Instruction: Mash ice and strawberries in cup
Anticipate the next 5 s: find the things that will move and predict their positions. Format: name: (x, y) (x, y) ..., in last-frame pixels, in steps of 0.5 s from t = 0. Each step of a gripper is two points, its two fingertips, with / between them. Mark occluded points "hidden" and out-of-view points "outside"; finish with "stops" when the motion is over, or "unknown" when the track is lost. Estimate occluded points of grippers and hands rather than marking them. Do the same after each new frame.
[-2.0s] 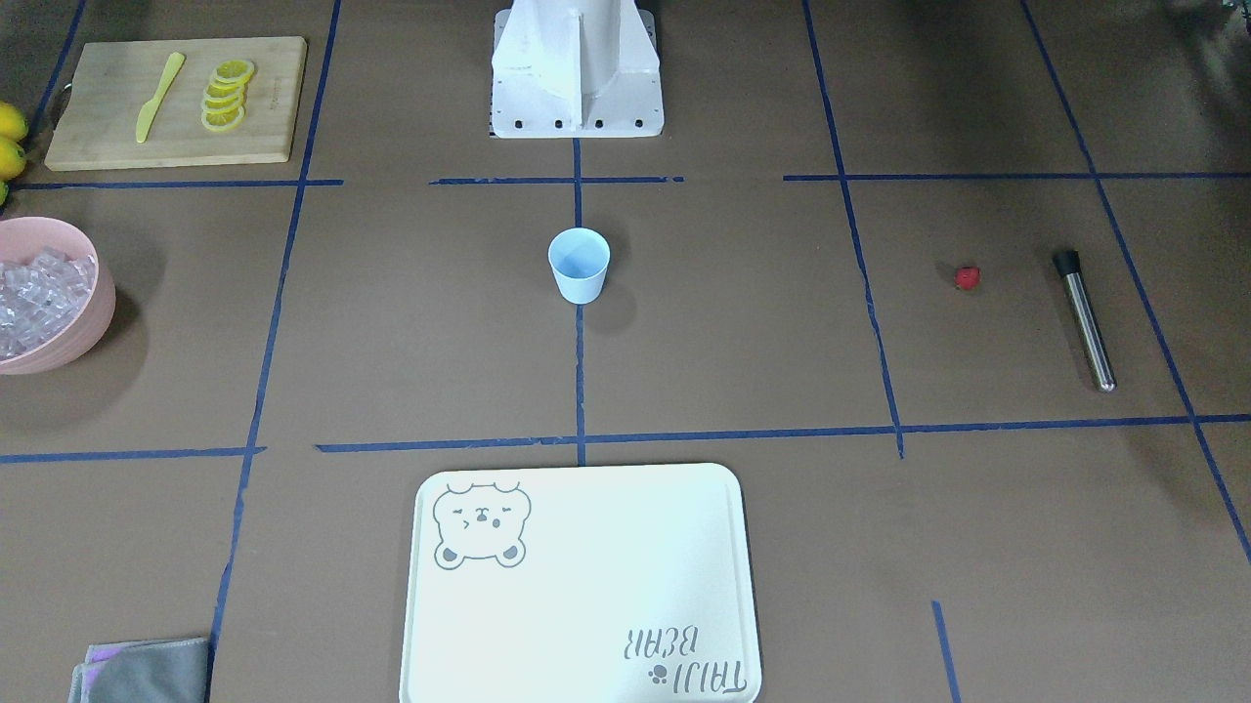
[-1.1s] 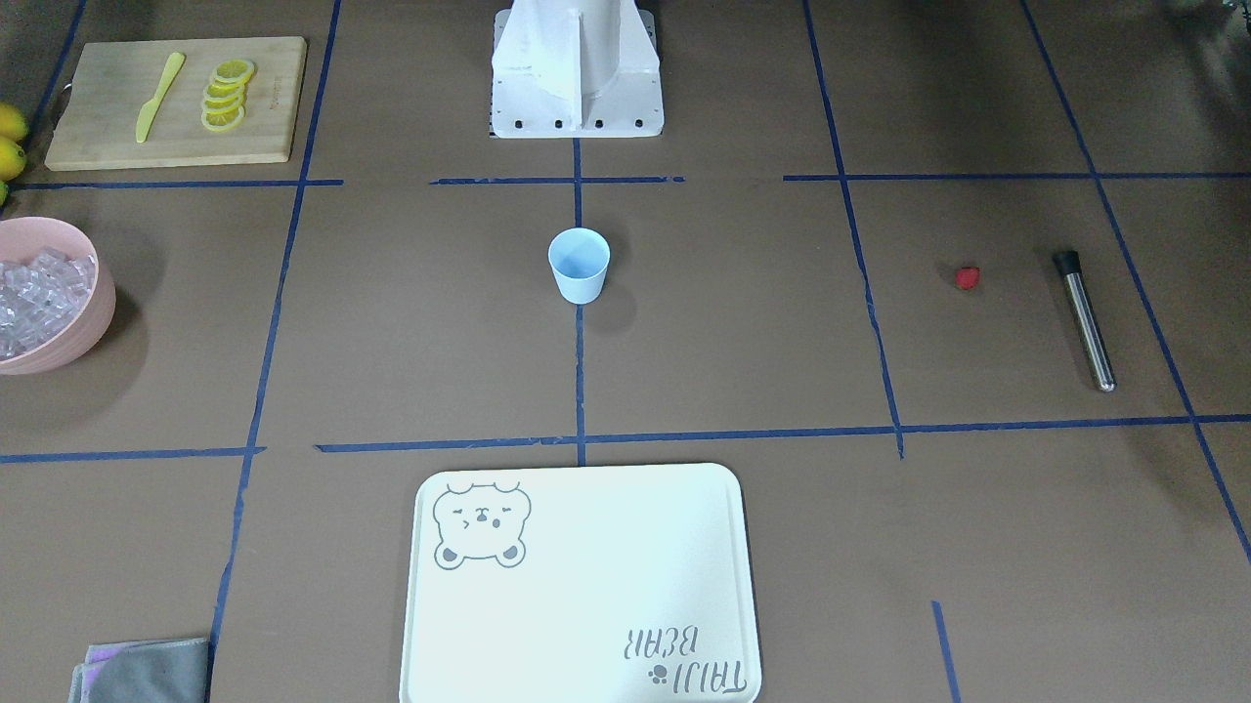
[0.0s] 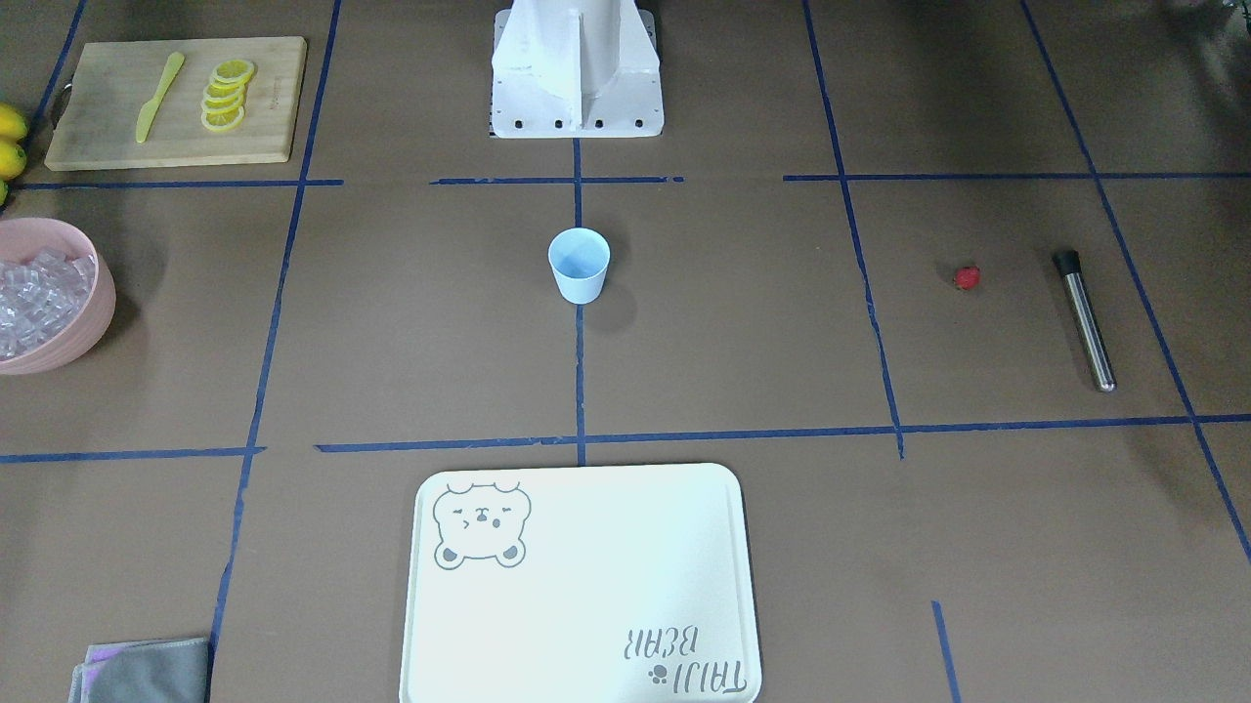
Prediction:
clear ice cube: (12, 312) (12, 312) (12, 312) (12, 312) (11, 312) (10, 311) (18, 311) (81, 312) (160, 315) (274, 296) (407, 264)
robot's left gripper: outside outside outside outside outside outside outside/(1249, 233) outside/(1246, 232) outside/(1244, 233) outside/(1226, 231) outside/(1220, 236)
robot's right gripper: outside outside (7, 338)/outside (19, 326)/outside (20, 321)/outside (11, 321)/outside (24, 317)/(5, 319) (83, 322)/(64, 327) (206, 321)/(188, 327) (361, 299)/(343, 304) (458, 260)/(440, 264)

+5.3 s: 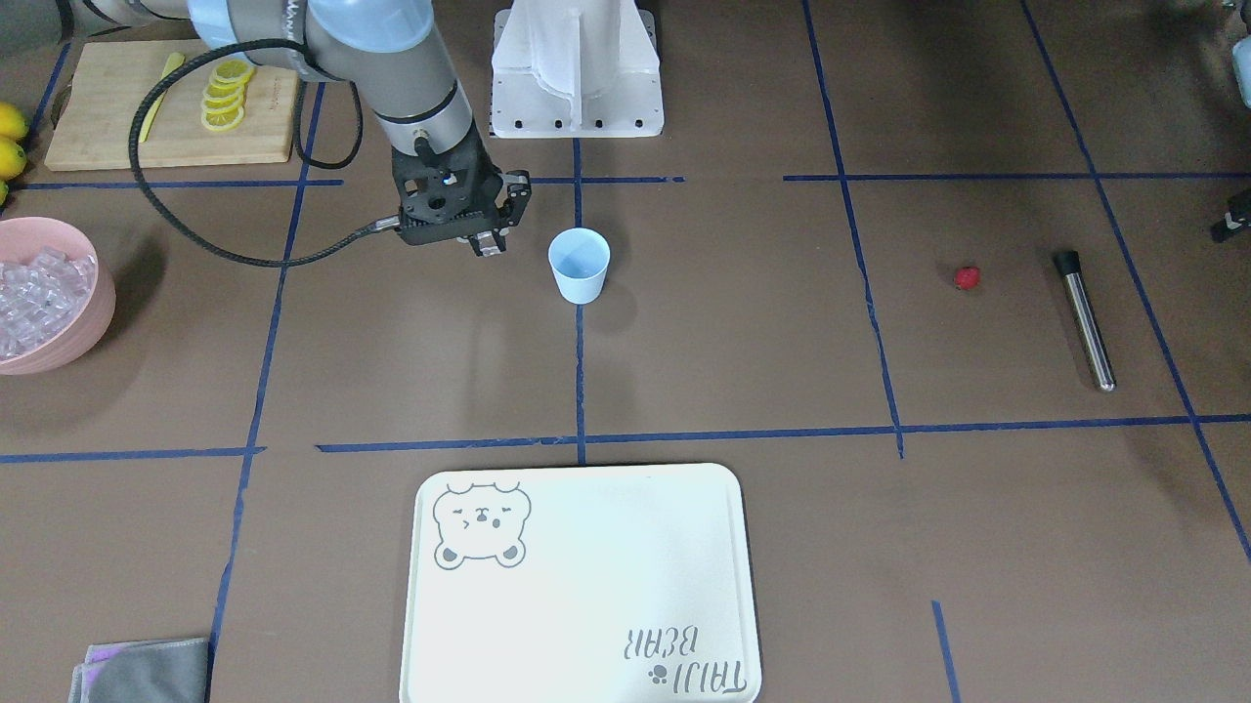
clear ice cube: (489, 244) (524, 246) (559, 247) (577, 248) hidden hidden hidden hidden hidden hidden hidden
robot's right gripper: (504, 246)/(487, 250) (575, 248)/(558, 250) (588, 248)/(572, 249) (599, 247)/(555, 250) (604, 250)/(533, 255) (502, 288)/(425, 298) (281, 308)/(198, 336) (88, 288)/(4, 330) (34, 272)/outside (59, 269)/outside (68, 269)/(6, 309)

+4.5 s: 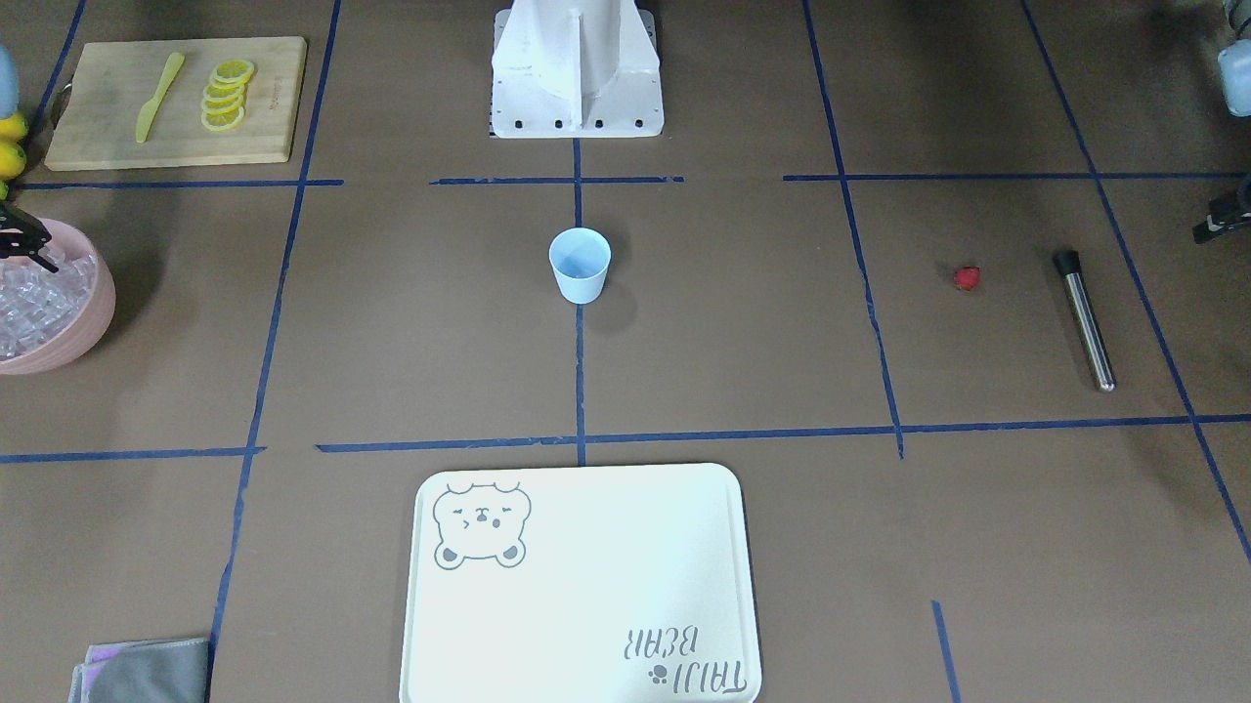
clear ice cube: (33, 293) (33, 293) (33, 293) (32, 292) (30, 289) (157, 274) (314, 257) (441, 243) (496, 241) (551, 239) (580, 247)
robot's right gripper: (57, 269)/outside (68, 268)/(5, 309) (65, 273)/(11, 308) (55, 288)/(38, 299) (45, 288)/(27, 297) (129, 278)/(109, 282) (326, 266)/(308, 267) (484, 239)/(466, 238) (576, 229)/(559, 228) (585, 240)/(569, 239) (590, 244)/(572, 243)

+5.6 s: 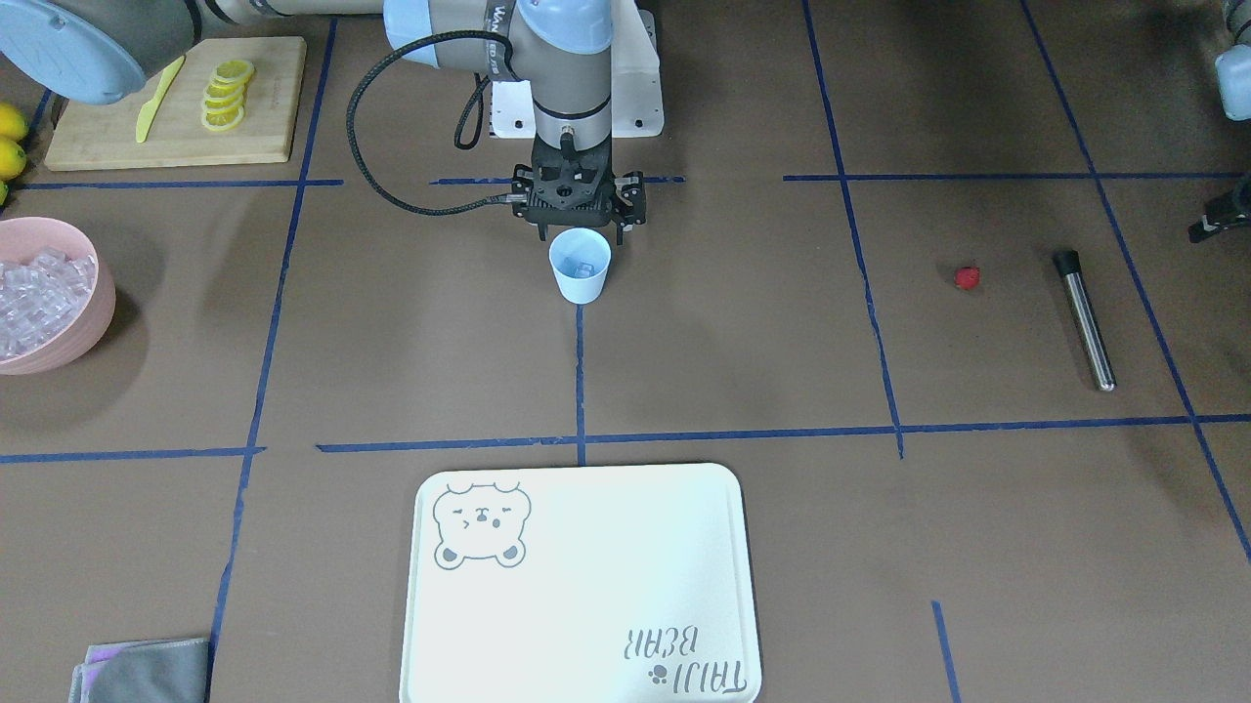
clear ice cube: (23, 279) (23, 279) (23, 279) (23, 279) (23, 279) (23, 279) (23, 279) (27, 281) (40, 287) (52, 293) (174, 292)
robot's right gripper: (616, 241)/(548, 237) (582, 250)/(510, 248) (430, 245)/(354, 254) (249, 247)/(166, 264) (134, 249)/(52, 272) (81, 255)/(1, 280) (57, 260)/outside (47, 273)/outside (32, 281)/(11, 287) (61, 294)/(39, 302) (176, 292)/(153, 300)

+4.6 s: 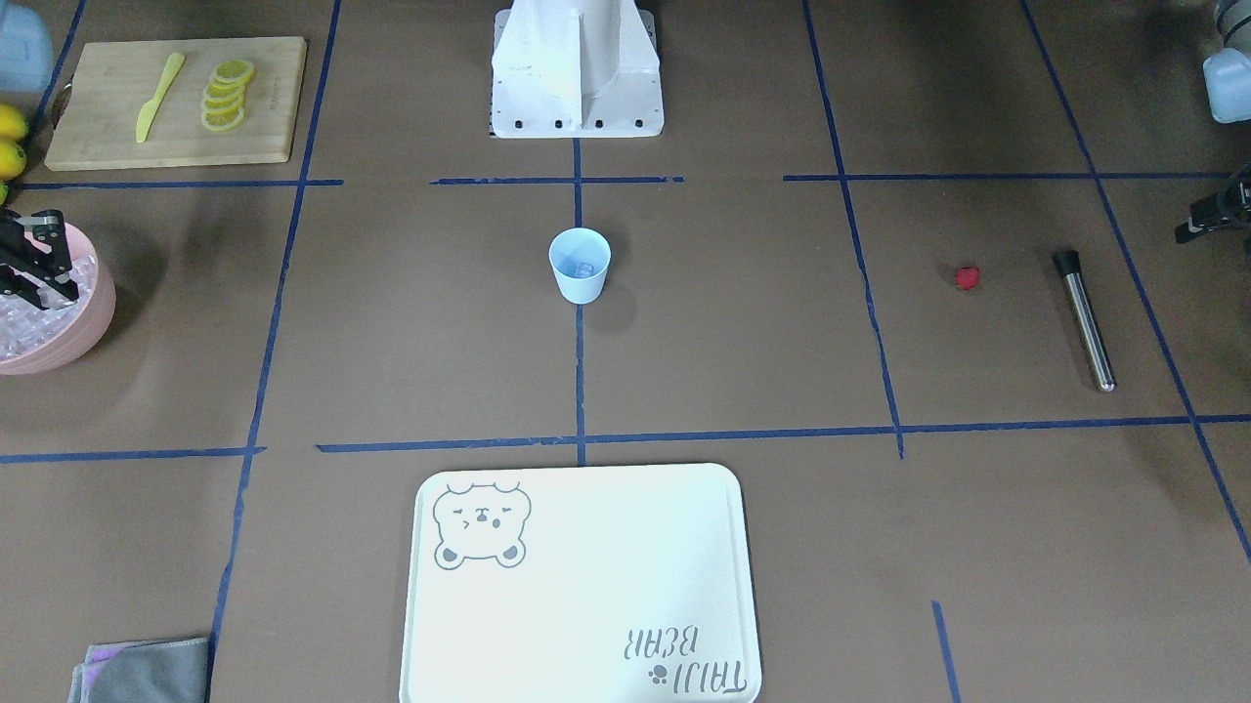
clear ice cube: (55, 295) (206, 291) (345, 283) (458, 263) (571, 244) (586, 246) (578, 253) (575, 259) (575, 264) stops
robot's left gripper: (1234, 250)/(1173, 239) (1230, 251)/(1169, 240) (1230, 252)/(1169, 241) (1227, 253)/(1167, 241) (1221, 253)/(1161, 242) (1221, 253)/(1161, 242) (1221, 254)/(1161, 243) (1220, 254)/(1160, 243) (1221, 263)/(1160, 250) (1225, 277)/(1161, 263) (1226, 286)/(1161, 270)
robot's right gripper: (74, 295)/(51, 303) (225, 291)/(203, 298) (400, 291)/(379, 296) (528, 269)/(508, 272) (596, 245)/(578, 247) (601, 247)/(583, 249) (590, 255)/(571, 256) (604, 251)/(551, 254) (606, 246)/(535, 251) (492, 280)/(415, 291) (267, 311)/(181, 334)

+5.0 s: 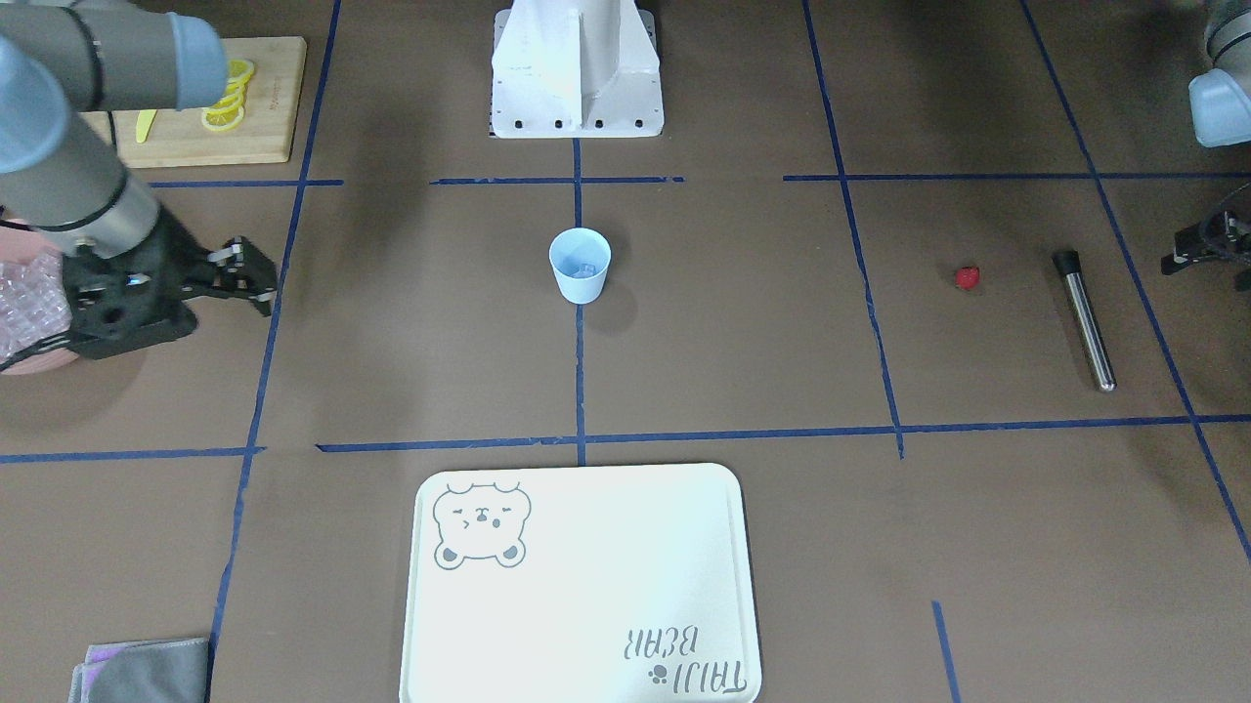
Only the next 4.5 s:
robot's left gripper: (1227, 286)/(1161, 270) (1228, 293)/(1161, 275) (1229, 305)/(1162, 285) (1230, 311)/(1161, 289) (1217, 310)/(1151, 295) (1143, 321)/(1078, 312) (1070, 299)/(1007, 293) (1021, 286)/(960, 281) (1005, 282)/(945, 277) (998, 279)/(938, 274)
robot's right gripper: (252, 312)/(165, 335) outside outside outside outside stops

